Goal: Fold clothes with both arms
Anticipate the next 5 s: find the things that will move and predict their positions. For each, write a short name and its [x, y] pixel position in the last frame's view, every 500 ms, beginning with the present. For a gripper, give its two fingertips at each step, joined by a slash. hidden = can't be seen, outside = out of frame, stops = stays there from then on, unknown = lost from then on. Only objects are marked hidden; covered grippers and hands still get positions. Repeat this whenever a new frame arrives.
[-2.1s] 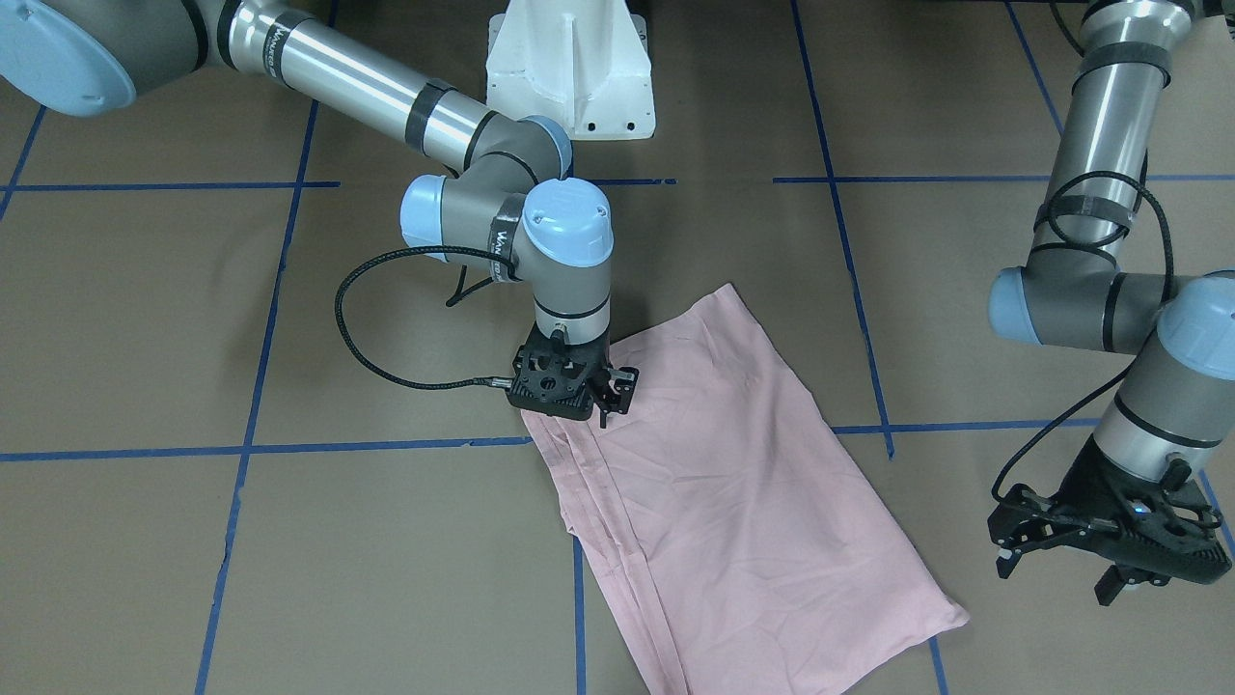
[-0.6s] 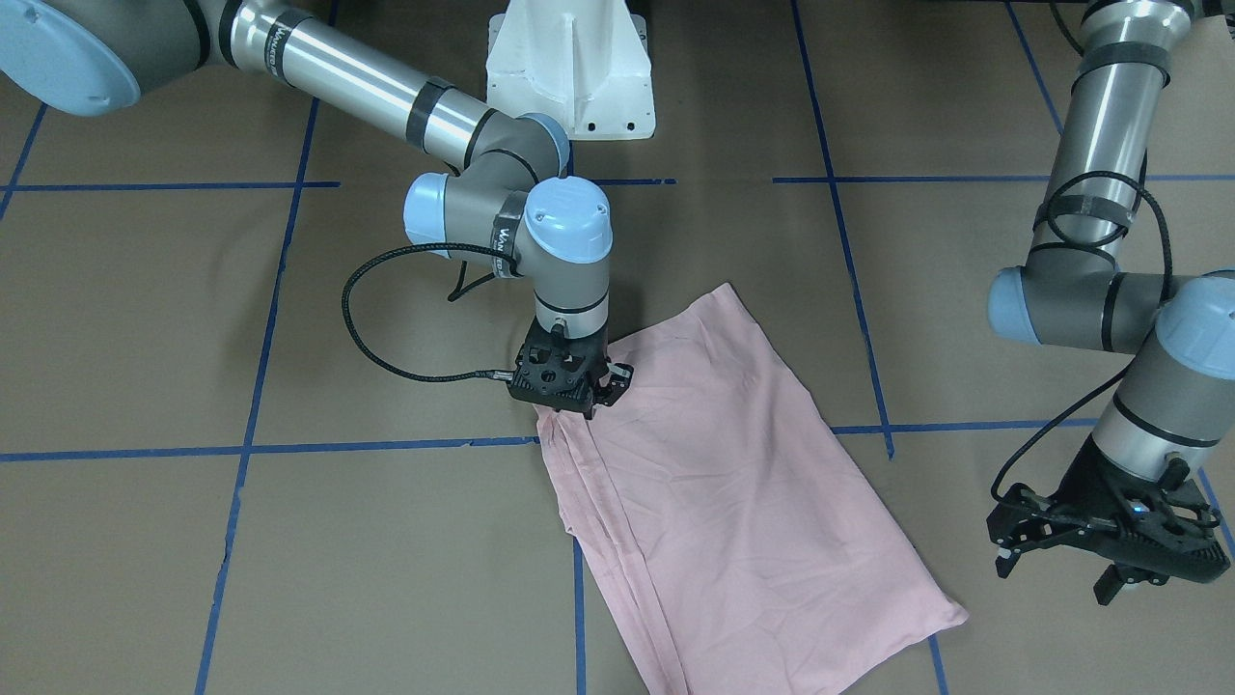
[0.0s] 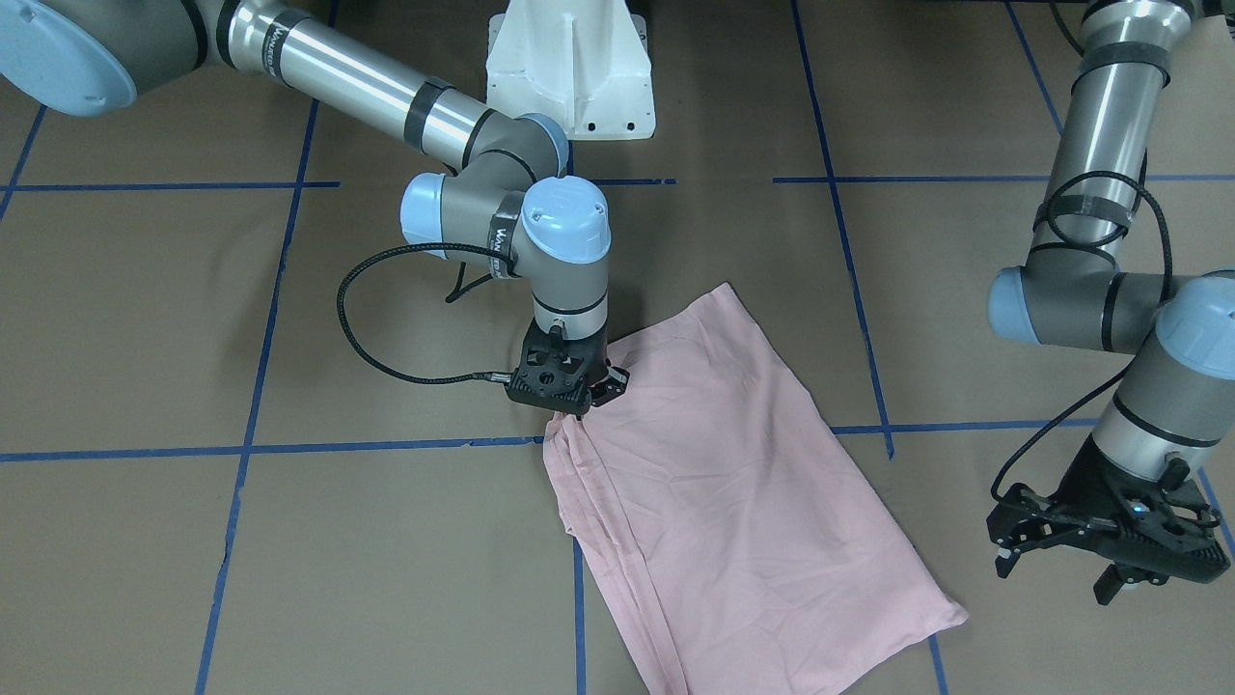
pink folded shirt: [737, 510] [692, 475] [647, 440] [602, 405] [598, 402] [598, 402] [598, 402] [598, 402] [598, 402] [598, 402] [591, 373]
robot's left gripper: [1095, 598]/[1003, 572] [1093, 598]/[1001, 572] [1060, 588]/[970, 564] [930, 501]/[852, 484] [750, 295]/[685, 286] [674, 211]/[640, 213] [689, 208]/[657, 212] [688, 211]/[660, 214] [682, 213]/[665, 216] [675, 213]/[668, 214] [663, 191]/[662, 191]
robot's right gripper: [579, 414]/[576, 413] [553, 398]/[550, 397] [493, 305]/[489, 305] [504, 258]/[501, 257] [506, 255]/[503, 255] [505, 256]/[502, 256] [503, 257]/[500, 256] [503, 257]/[500, 257] [502, 258]/[499, 258] [501, 258]/[498, 258] [494, 249]/[490, 249]

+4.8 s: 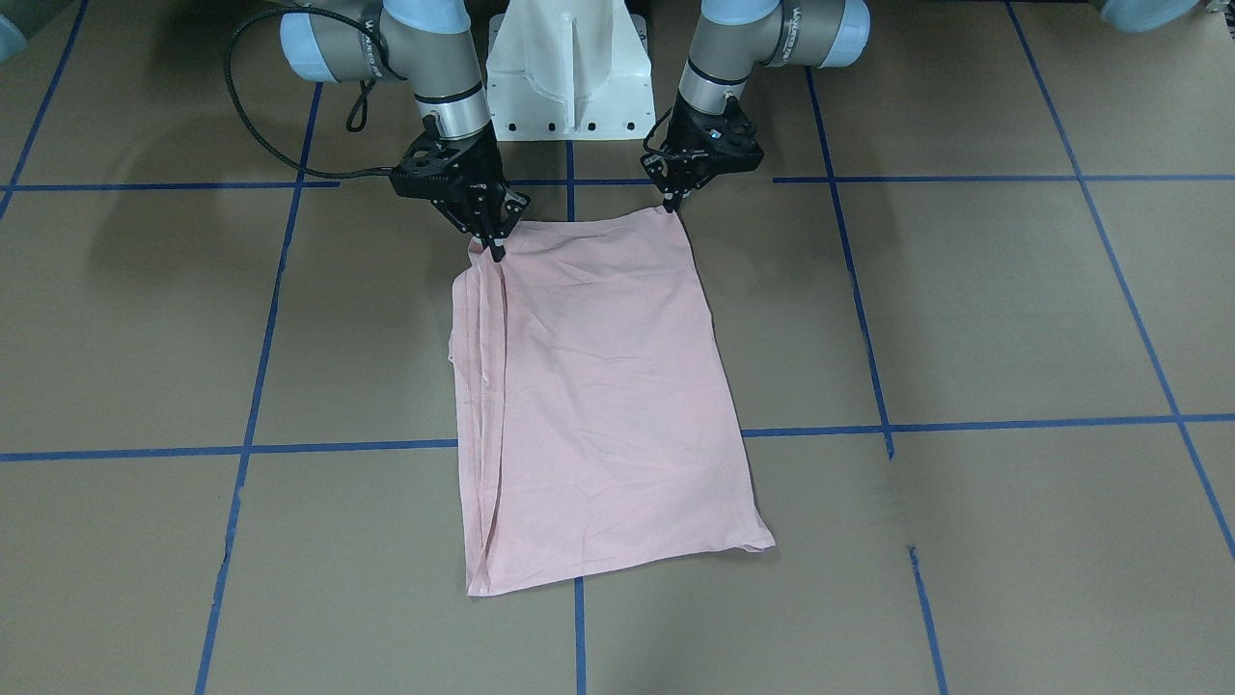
pink folded shirt: [598, 402] [581, 338] [565, 275] [557, 260] [561, 298] [563, 329] [563, 334] stops
robot's left gripper: [668, 210]/[668, 210] [660, 134]/[659, 134] [655, 57]/[654, 57] [666, 158]/[665, 158] [675, 269]/[674, 269] [738, 410]/[716, 410] [801, 433]/[723, 426] [884, 398]/[798, 376] [1218, 359]/[1101, 330] outside outside
robot's right gripper: [499, 259]/[495, 258] [484, 190]/[481, 189] [469, 112]/[465, 112] [474, 169]/[470, 169] [472, 260]/[468, 259] [464, 399]/[428, 391] [443, 431]/[365, 424] [337, 426]/[248, 434] [37, 395]/outside outside outside

